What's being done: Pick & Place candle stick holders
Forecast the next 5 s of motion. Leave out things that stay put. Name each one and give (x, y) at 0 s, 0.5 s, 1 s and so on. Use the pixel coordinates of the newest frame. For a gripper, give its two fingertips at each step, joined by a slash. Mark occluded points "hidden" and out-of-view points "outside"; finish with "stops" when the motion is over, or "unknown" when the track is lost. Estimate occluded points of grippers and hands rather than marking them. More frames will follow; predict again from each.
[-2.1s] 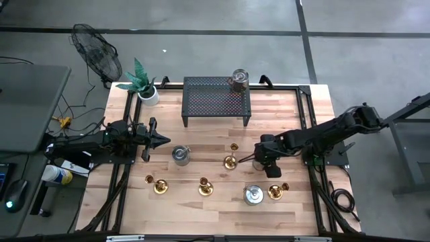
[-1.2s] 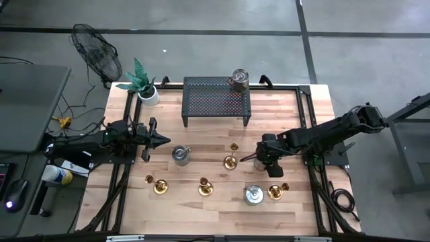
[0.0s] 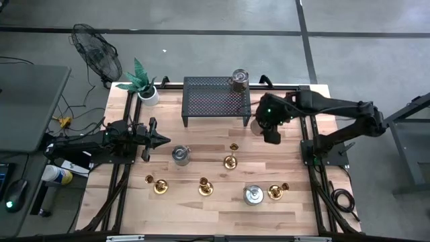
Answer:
copper-colored metal mug: (259, 126) (252, 116) (246, 107) (241, 99) stops
robot's right gripper: (261, 133)/(262, 117) (250, 118)/(256, 104) (235, 108)/(244, 97) (235, 105)/(245, 95) (236, 104)/(246, 95) (235, 104)/(245, 95) (234, 102)/(245, 92) (235, 99)/(247, 88) (233, 93)/(245, 81) (239, 98)/(250, 84) (259, 123)/(266, 107)

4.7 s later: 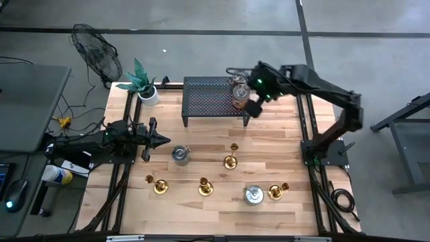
robot's right gripper: (247, 106)/(257, 91) (268, 134)/(272, 117) (293, 168)/(290, 150) (302, 190)/(291, 174) (290, 196)/(279, 179) (283, 196)/(272, 179) (284, 197)/(274, 184) (282, 195)/(276, 186) (281, 194)/(278, 189) stops

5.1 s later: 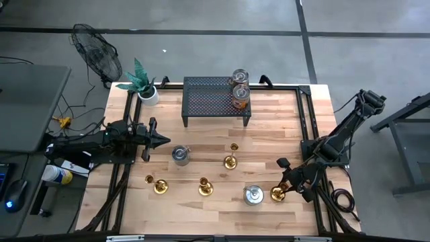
gold candlestick holder: (279, 192) (279, 192) (281, 183) (280, 170) (275, 156) (269, 147) (265, 140) (260, 134) (257, 129) (256, 125) (256, 124)
robot's left gripper: (170, 142)/(170, 142) (170, 142)/(170, 142) (170, 142)/(170, 142) (170, 142)/(170, 142) (170, 142)/(170, 142) (170, 139)/(170, 139) (161, 122)/(161, 122) (160, 123)/(160, 123) (161, 122)/(161, 122) (178, 120)/(178, 120) (219, 115)/(219, 119)
robot's right gripper: (280, 193)/(278, 189) (281, 193)/(278, 189) (281, 187)/(278, 182) (282, 171)/(279, 166) (278, 153)/(277, 148) (268, 144)/(267, 140) (260, 133)/(260, 128) (257, 127)/(257, 122) (255, 125)/(256, 120) (253, 117)/(254, 112) (253, 116)/(254, 111)

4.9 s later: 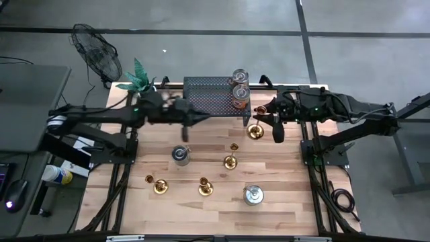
gold candlestick holder: (257, 124) (255, 123) (253, 123) (253, 124) (254, 125) (255, 125) (254, 124) (246, 116) (231, 98) (216, 83) (204, 75)
robot's left gripper: (211, 114)/(211, 116) (239, 115)/(238, 123) (253, 114)/(253, 122) (256, 117)/(256, 125) (256, 119)/(256, 121) (256, 120)/(256, 121) (255, 120)/(255, 120) (250, 113)/(250, 113) (230, 93)/(230, 93) (218, 79)/(218, 79) (203, 71)/(203, 71)
robot's right gripper: (253, 116)/(254, 111) (251, 115)/(252, 110) (250, 116)/(251, 110) (250, 117)/(251, 111) (250, 117)/(251, 112) (250, 119)/(251, 112) (255, 119)/(256, 111) (266, 122)/(266, 113) stops

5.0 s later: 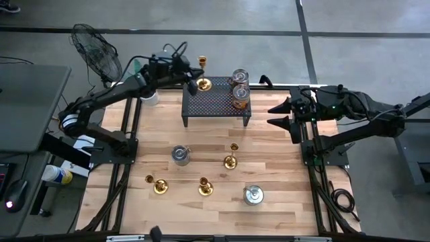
gold candlestick holder: (204, 75) (196, 75) stops
robot's left gripper: (203, 71)/(203, 71) (194, 72)/(194, 72) (190, 70)/(190, 70) (189, 69)/(189, 69) (189, 69)/(189, 69) (190, 70)/(190, 70) (191, 72)/(192, 72) (189, 73)/(193, 75) (183, 79)/(188, 82) (164, 90)/(169, 94) (160, 124)/(161, 128)

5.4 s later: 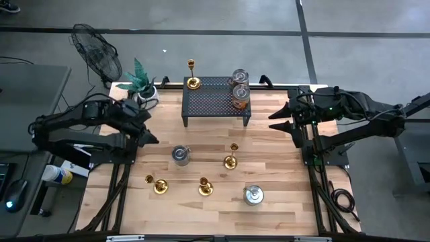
robot's left gripper: (156, 139)/(159, 142) (150, 158)/(152, 161) (141, 173)/(142, 175) (161, 154)/(162, 155) (177, 139)/(179, 147) (177, 135)/(180, 144) stops
robot's right gripper: (269, 127)/(268, 119) (271, 131)/(270, 123) (272, 132)/(271, 125) (272, 133)/(271, 125) (271, 136)/(270, 128) (253, 151)/(252, 144) (245, 148)/(245, 141) (237, 154)/(236, 148) (227, 154)/(226, 148) (227, 152)/(226, 148) (227, 152)/(227, 152)

